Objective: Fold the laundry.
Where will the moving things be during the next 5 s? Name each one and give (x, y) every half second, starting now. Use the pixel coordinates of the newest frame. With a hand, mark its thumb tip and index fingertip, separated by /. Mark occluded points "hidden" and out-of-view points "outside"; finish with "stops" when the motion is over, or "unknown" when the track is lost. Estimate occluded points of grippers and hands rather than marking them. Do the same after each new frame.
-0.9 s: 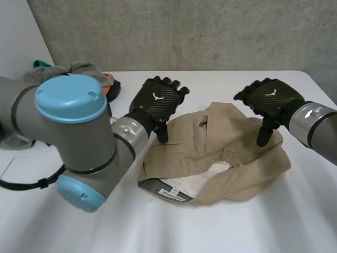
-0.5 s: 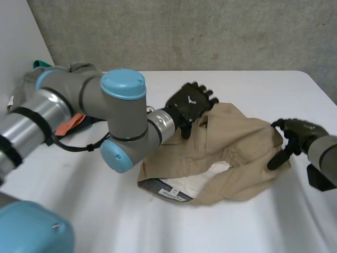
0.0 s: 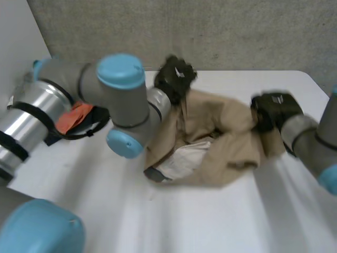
khaki shorts: (211, 137) (162, 124) (161, 137) (162, 139) (161, 138) (157, 157) (159, 161) (160, 161) (159, 151) (166, 73) (173, 90)
left black-gloved robot hand: (182, 98)/(194, 80) (154, 126)/(165, 99) (125, 138)/(143, 102) (105, 124)/(122, 93) (103, 101)/(111, 84) (103, 122)/(112, 103) (96, 131)/(105, 113) (101, 125)/(110, 107) (106, 109)/(115, 93) outside (104, 159)/(113, 144)
right black-gloved robot hand: (258, 129)/(253, 110) (184, 87)/(165, 62) (193, 146)/(190, 111) (205, 160)/(208, 129) (211, 132)/(208, 117) (209, 149)/(199, 130) (226, 164)/(219, 124) (249, 132)/(243, 92) (228, 140)/(225, 118) outside (231, 166)/(215, 151)

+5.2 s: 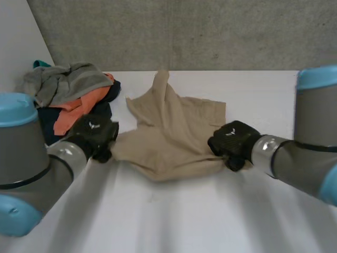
khaki shorts: (174, 134) (180, 136) (181, 147) (181, 158) (180, 164) (177, 167) (175, 169) (175, 168) (175, 168) (173, 167) (170, 166)
left black-gloved robot hand: (104, 159)/(113, 144) (112, 110)/(121, 95) (114, 150)/(125, 130) (116, 190)/(129, 166) (121, 186)/(137, 161) (127, 153)/(146, 131) (129, 130)/(148, 112) (125, 128)/(141, 112) (124, 128)/(138, 114) (115, 133)/(126, 120) (103, 138)/(112, 119)
right black-gloved robot hand: (231, 166)/(215, 151) (243, 120)/(232, 107) (248, 152)/(233, 139) (253, 185)/(234, 172) (254, 198)/(234, 183) (251, 198)/(232, 181) (251, 197)/(232, 180) (252, 195)/(233, 178) (253, 193)/(235, 175) (253, 192)/(235, 174) (250, 189)/(231, 170)

